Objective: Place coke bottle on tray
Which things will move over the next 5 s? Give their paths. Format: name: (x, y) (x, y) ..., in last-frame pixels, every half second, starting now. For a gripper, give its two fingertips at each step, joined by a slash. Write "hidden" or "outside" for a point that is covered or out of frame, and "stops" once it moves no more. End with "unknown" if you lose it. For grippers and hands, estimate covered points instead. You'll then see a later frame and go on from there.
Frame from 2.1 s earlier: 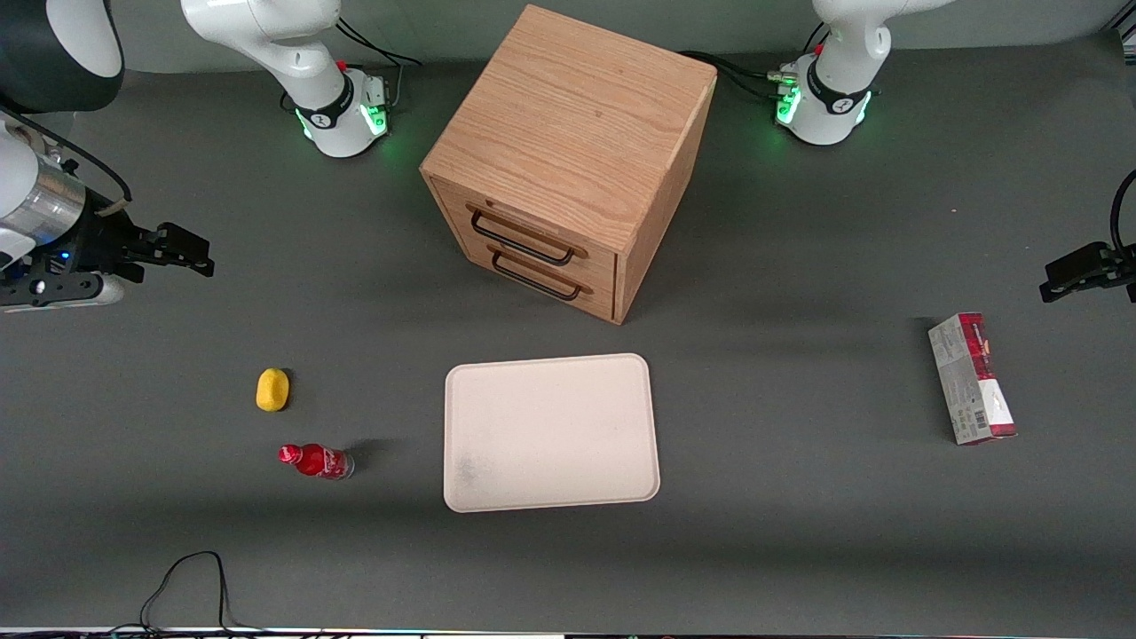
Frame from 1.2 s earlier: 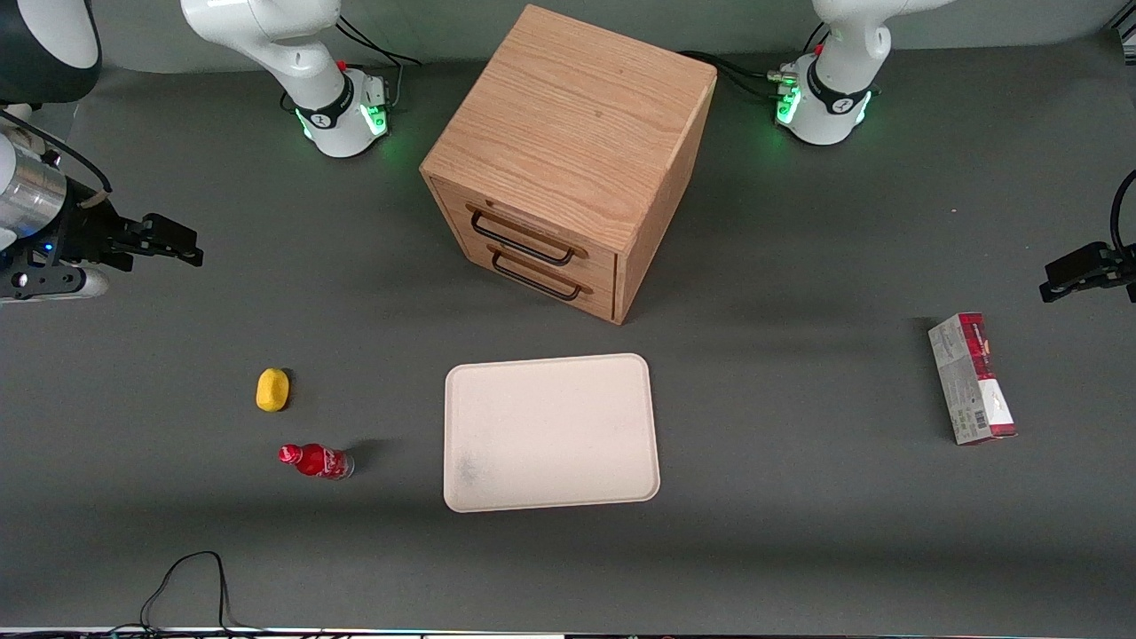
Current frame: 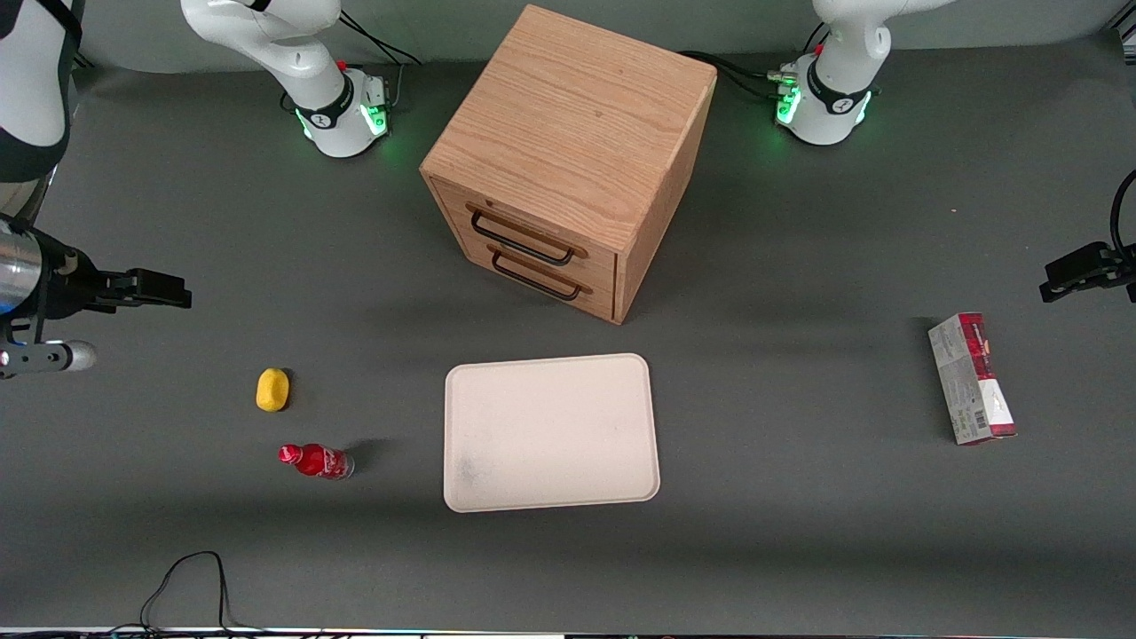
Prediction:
red coke bottle: (318, 461) (318, 461) (318, 461) (318, 461) (318, 461) (318, 461) (318, 461) (318, 461) (316, 451) (312, 410) (308, 363)
gripper: (119, 305)/(188, 301) (160, 322)/(225, 315) (204, 397)/(264, 391) (224, 442)/(283, 441) (246, 446)/(301, 446) (259, 451)/(313, 450) (268, 455)/(321, 454) (287, 455)/(309, 454) (288, 450)/(306, 450) (246, 389)/(266, 389) (192, 301)/(214, 300)

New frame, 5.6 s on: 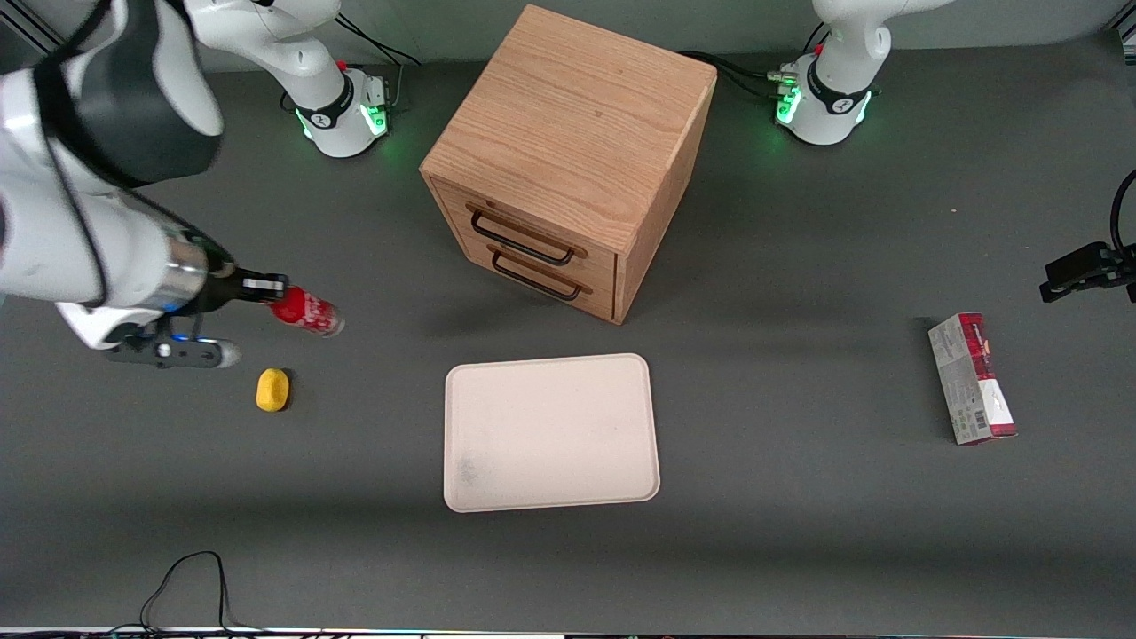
red coke bottle: (304, 311) (379, 365) (432, 412) (449, 445) (457, 463) stops
gripper: (268, 294)/(289, 295) (365, 329)/(385, 333) (411, 397)/(429, 403) (426, 427)/(443, 432) (435, 444)/(452, 450) (439, 446)/(455, 452) (430, 443)/(464, 455) (419, 440)/(469, 456) (387, 401)/(441, 418) (301, 348)/(360, 353) (199, 319)/(261, 319)

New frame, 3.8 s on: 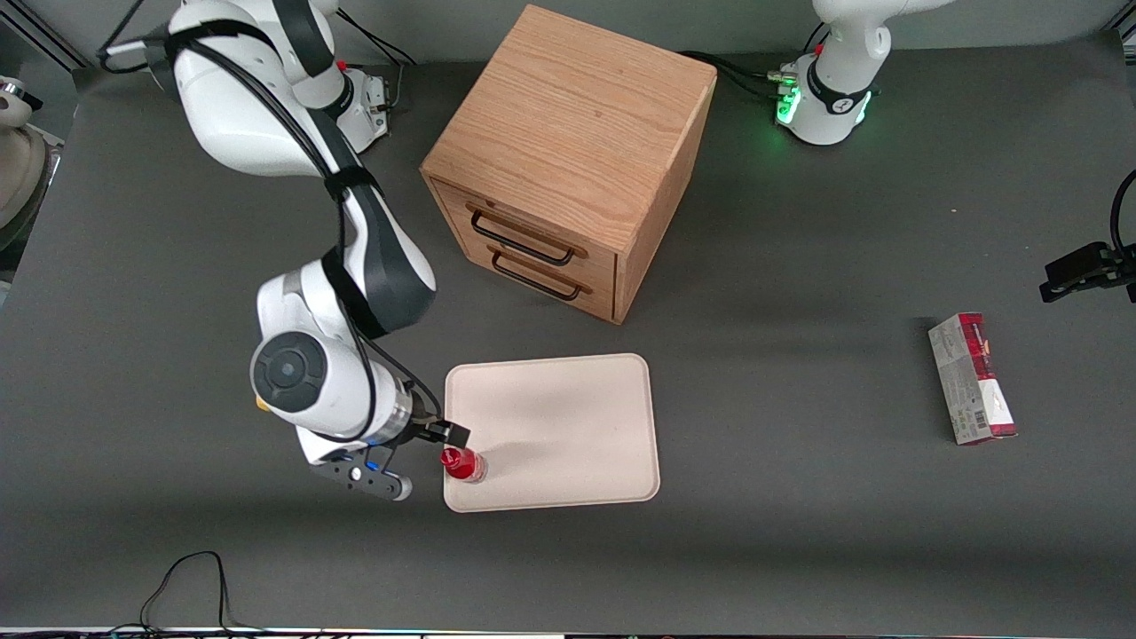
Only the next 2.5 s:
gripper: (403, 420)/(456, 437) (347, 367)/(404, 377) (233, 328)/(294, 329) (180, 308)/(242, 310) (158, 302)/(218, 307) (156, 280)/(218, 279)

